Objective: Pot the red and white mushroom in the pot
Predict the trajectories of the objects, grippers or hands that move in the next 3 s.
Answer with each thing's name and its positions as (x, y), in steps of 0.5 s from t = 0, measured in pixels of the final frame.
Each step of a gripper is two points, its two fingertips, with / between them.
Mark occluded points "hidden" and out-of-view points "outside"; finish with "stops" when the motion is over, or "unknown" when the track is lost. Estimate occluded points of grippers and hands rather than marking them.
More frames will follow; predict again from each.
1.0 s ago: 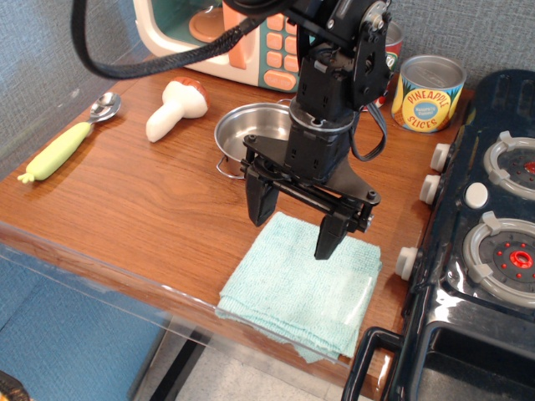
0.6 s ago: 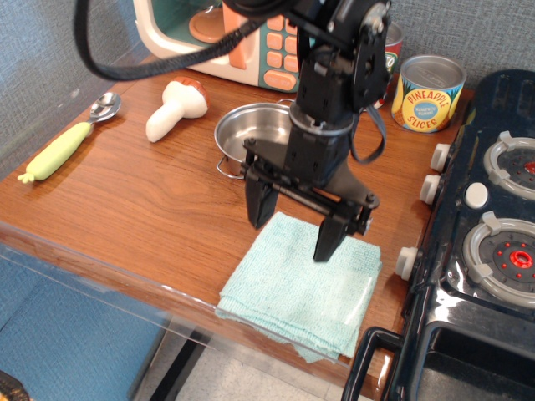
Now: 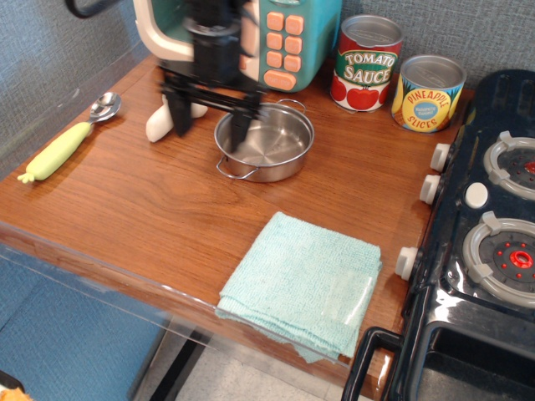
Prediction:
red and white mushroom: (178, 107) (178, 107) (178, 109) (203, 95) (228, 81) (245, 104) (257, 130)
black robot gripper: (181, 135)/(236, 151) (138, 117)/(186, 132) (155, 131)/(187, 143) (184, 121)/(211, 130) (213, 111)/(234, 118) (221, 117)/(254, 128) (220, 117)/(271, 136)

